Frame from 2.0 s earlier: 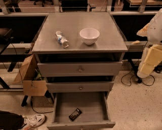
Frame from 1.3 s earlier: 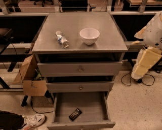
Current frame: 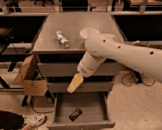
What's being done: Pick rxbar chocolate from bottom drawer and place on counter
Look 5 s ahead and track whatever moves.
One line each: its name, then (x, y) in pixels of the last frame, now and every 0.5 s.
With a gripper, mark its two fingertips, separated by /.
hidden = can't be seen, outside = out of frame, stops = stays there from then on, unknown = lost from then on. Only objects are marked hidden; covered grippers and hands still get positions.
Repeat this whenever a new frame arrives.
robot gripper: (70, 91)/(82, 67) (68, 92)/(80, 69) (69, 101)/(78, 81) (71, 107)/(79, 89) (69, 109)/(79, 93) (66, 109)/(78, 94) (63, 108)/(77, 96) (64, 110)/(77, 97) (64, 111)/(77, 98) stops

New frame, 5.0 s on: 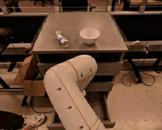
robot gripper: (64, 111)/(77, 98) (64, 111)/(77, 98) (63, 111)/(76, 98) (64, 113)/(77, 100) (65, 113)/(77, 101) (64, 113)/(77, 101) (65, 115)/(76, 100) (67, 116)/(77, 100) (71, 116)/(78, 100) (72, 116)/(77, 100) (72, 117)/(76, 100)

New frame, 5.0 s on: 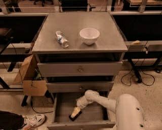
robot gripper: (72, 117)/(76, 100) (72, 119)/(73, 101) (73, 120)/(70, 102) (72, 118)/(70, 103) (72, 116)/(70, 105) (74, 117)/(71, 104) (75, 118)/(72, 103) (76, 118)/(72, 104) (76, 118)/(73, 107) (76, 118)/(73, 110) (75, 118)/(73, 110)

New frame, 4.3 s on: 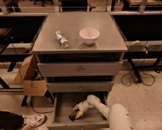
black rxbar chocolate bar: (75, 114) (75, 114) (75, 114) (75, 114) (77, 112) (79, 110) (82, 107) (84, 104) (85, 98) (83, 92) (81, 92)
robot gripper: (76, 118)/(73, 110) (75, 118)/(73, 110) (75, 117)/(73, 111) (76, 117)/(74, 110) (77, 116)/(76, 109) (79, 114)/(78, 107) (82, 110)/(81, 103) (84, 107)/(83, 99) (85, 101)/(85, 93) (85, 96)/(84, 87) (83, 95)/(83, 86)

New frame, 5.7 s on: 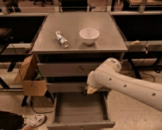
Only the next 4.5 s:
black rxbar chocolate bar: (85, 90) (95, 67) (105, 44) (114, 26) (118, 20) (117, 22) (113, 29) (111, 29) (112, 33) (113, 38)
robot gripper: (88, 93)/(87, 84) (97, 71)/(96, 61) (107, 48)/(106, 37) (116, 30)/(116, 20) (119, 24)/(120, 14) (118, 27)/(119, 16) (114, 32)/(115, 23) (112, 33)/(113, 23) (112, 35)/(113, 17) (112, 39)/(113, 12)

